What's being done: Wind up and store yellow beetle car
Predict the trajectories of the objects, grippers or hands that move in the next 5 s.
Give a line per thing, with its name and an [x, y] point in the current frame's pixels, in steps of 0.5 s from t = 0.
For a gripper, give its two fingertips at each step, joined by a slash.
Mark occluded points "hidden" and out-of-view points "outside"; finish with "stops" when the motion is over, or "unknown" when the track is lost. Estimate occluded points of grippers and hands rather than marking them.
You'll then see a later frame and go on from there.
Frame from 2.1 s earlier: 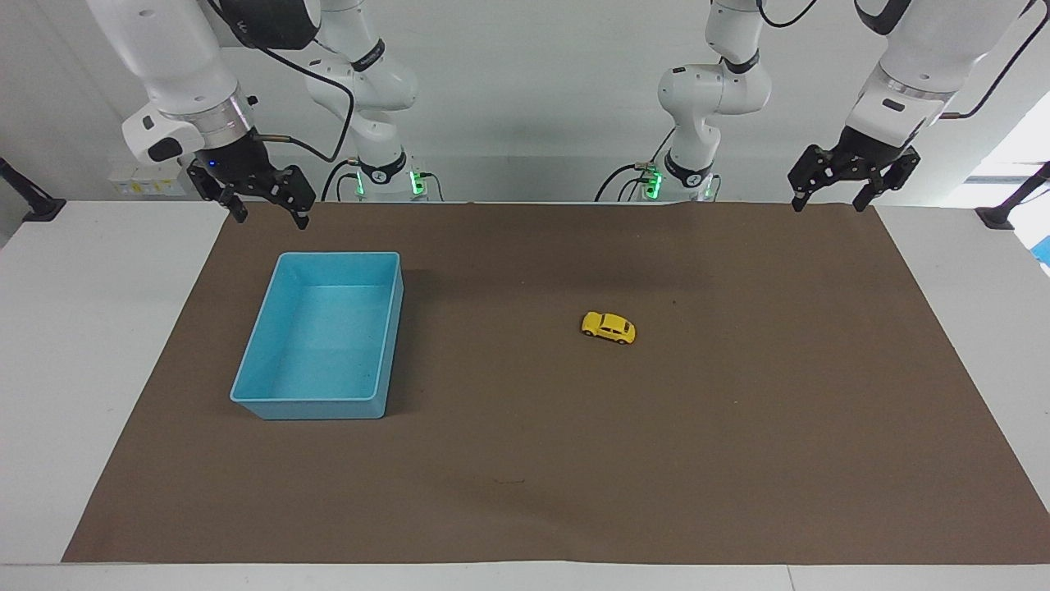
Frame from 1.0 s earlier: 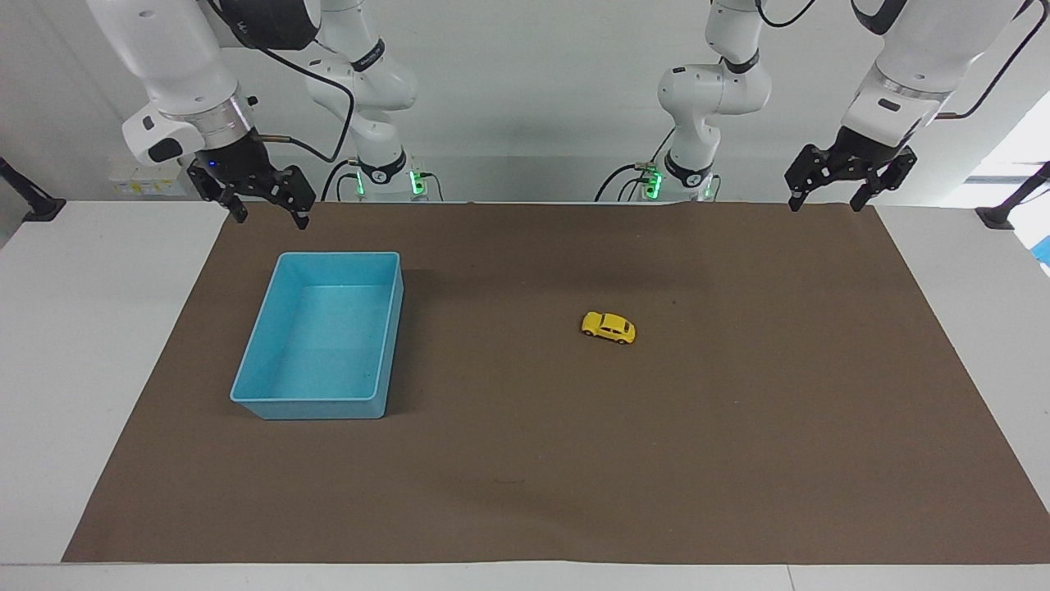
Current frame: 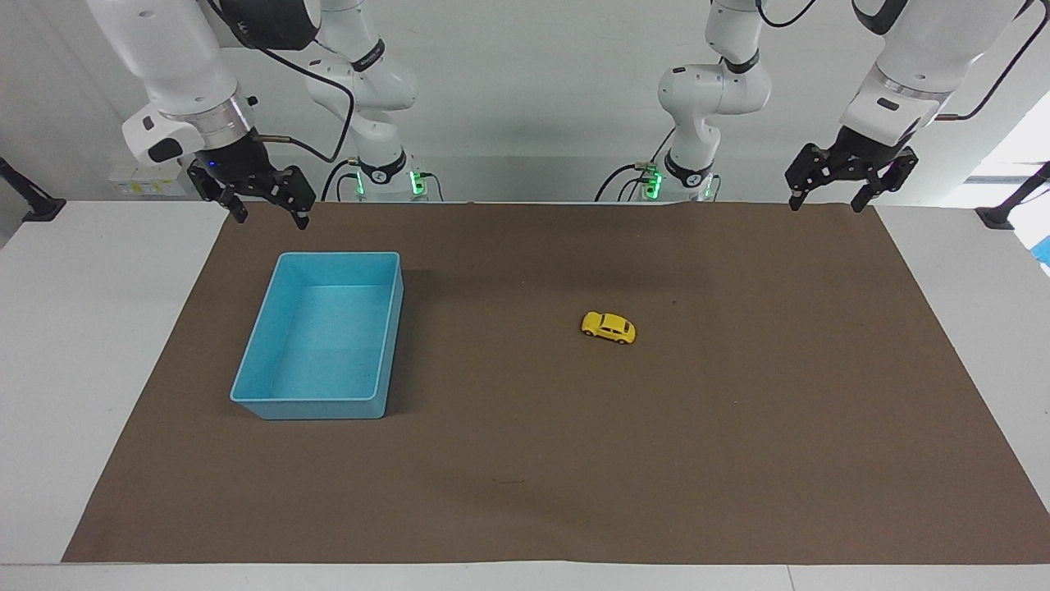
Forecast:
robot's left gripper: [798, 205]/[856, 206] [798, 205]/[856, 206] [798, 205]/[856, 206] [797, 212]/[850, 206] [781, 233]/[823, 213] [778, 252]/[795, 219] [741, 274]/[743, 235] [687, 291]/[686, 253] [621, 322]/[620, 285] [610, 339]/[608, 304] [606, 349]/[604, 316]

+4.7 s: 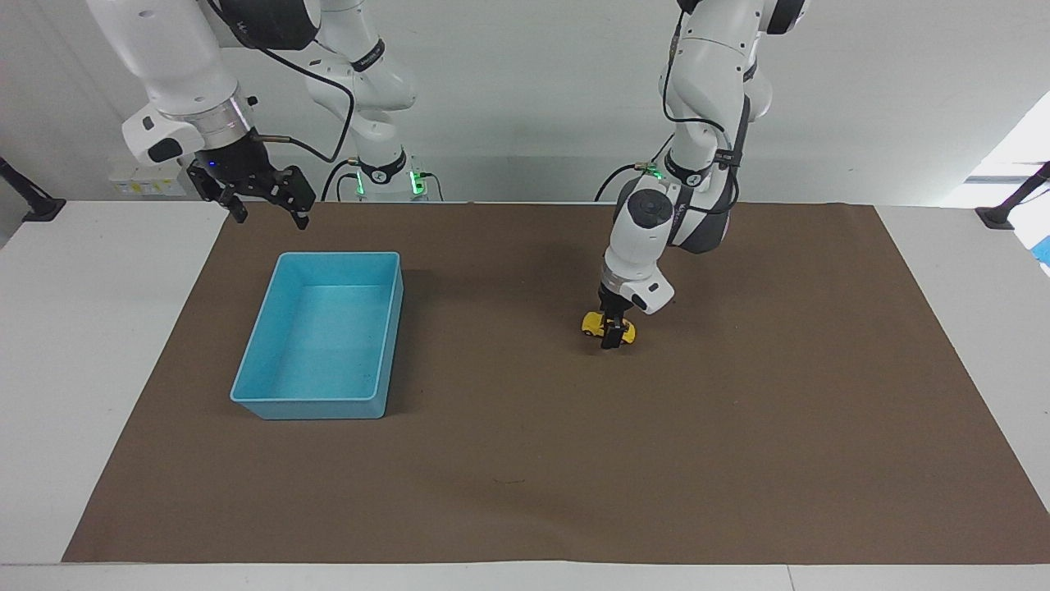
yellow beetle toy car: [609, 328] [609, 328] [610, 329] [613, 331] [637, 339] [680, 335] [695, 334] [648, 339] [544, 352] [456, 366] [430, 371]
robot's left gripper: [607, 348]/[605, 313] [606, 349]/[605, 316] [606, 340]/[605, 322] [623, 350]/[616, 334] [634, 351]/[627, 334] [684, 347]/[677, 330] [699, 347]/[691, 329] [699, 354]/[685, 315] [697, 351]/[681, 311] [705, 356]/[688, 316] [709, 358]/[705, 317]

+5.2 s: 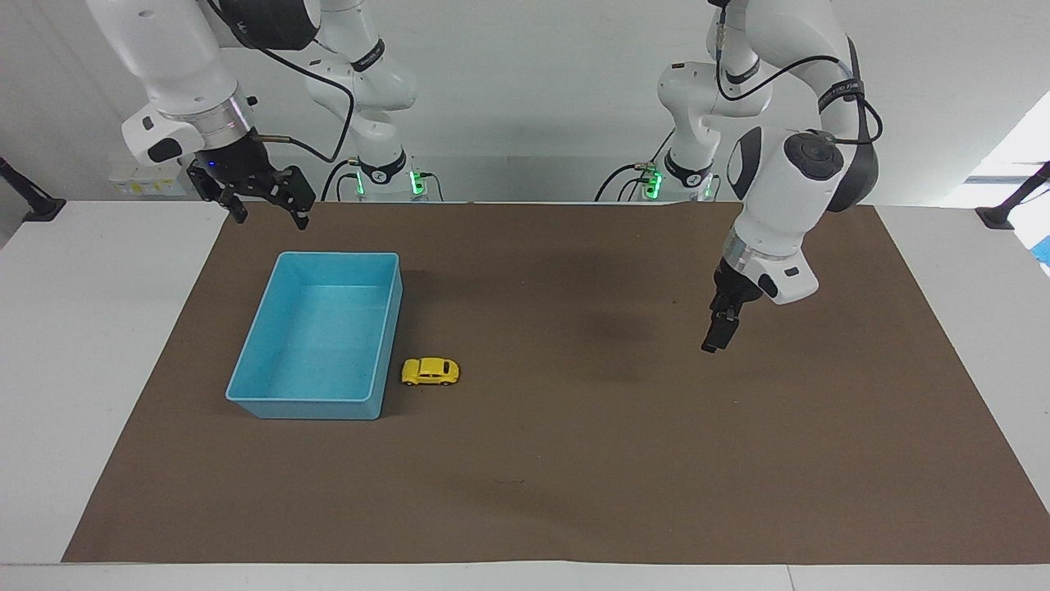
robot's left gripper: [710, 350]/[716, 313] [730, 330]/[755, 304] [761, 302]/[809, 295] [780, 254]/[834, 254] [795, 205]/[852, 205] [796, 195]/[854, 195] stops
robot's right gripper: [244, 218]/[301, 224] [244, 218]/[301, 224] [243, 225]/[300, 231] [263, 241]/[319, 249] [315, 252]/[365, 268] [351, 254]/[386, 284] [393, 272]/[409, 312] [419, 307]/[421, 350] [428, 339]/[424, 380] [429, 353]/[427, 384] [432, 358]/[430, 377]

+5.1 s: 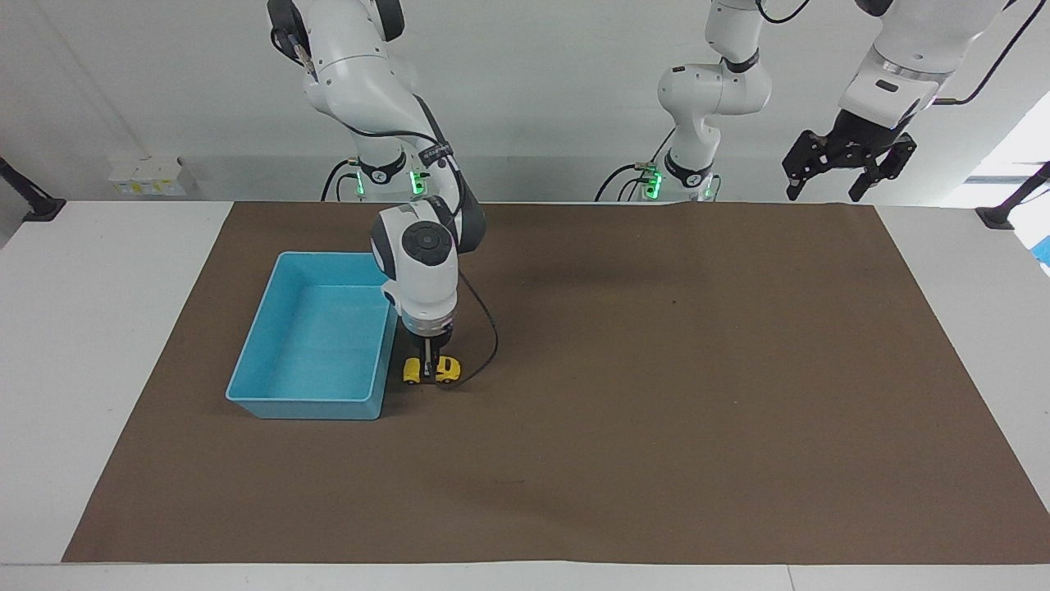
yellow beetle toy car: [431, 371] [431, 332] [422, 318] [371, 299] [336, 301] [323, 303] [322, 311] [333, 333] stops
robot's right gripper: [431, 354]/[430, 373] [429, 317]/[429, 336] [402, 297]/[408, 315] [367, 288]/[379, 304] [326, 290]/[345, 300] [313, 295]/[334, 301] [311, 311]/[332, 313] [325, 330]/[346, 331] [306, 324]/[350, 325] [266, 288]/[314, 293] [243, 248]/[295, 256]

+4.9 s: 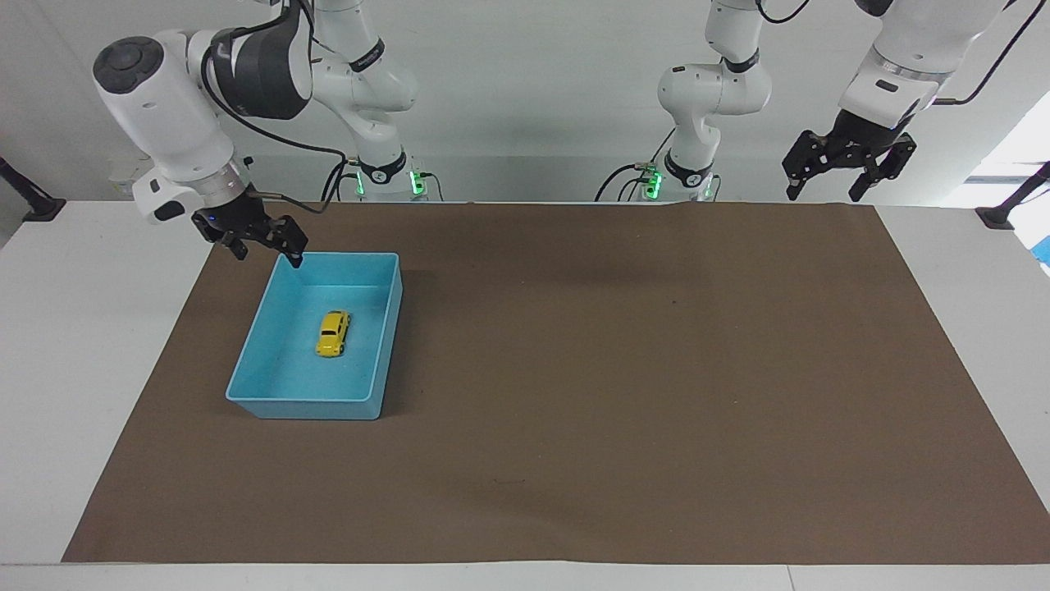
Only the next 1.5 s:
robot's right gripper: [245, 256]/[296, 263] [242, 223]/[296, 232] [230, 197]/[286, 205] [232, 192]/[288, 201]

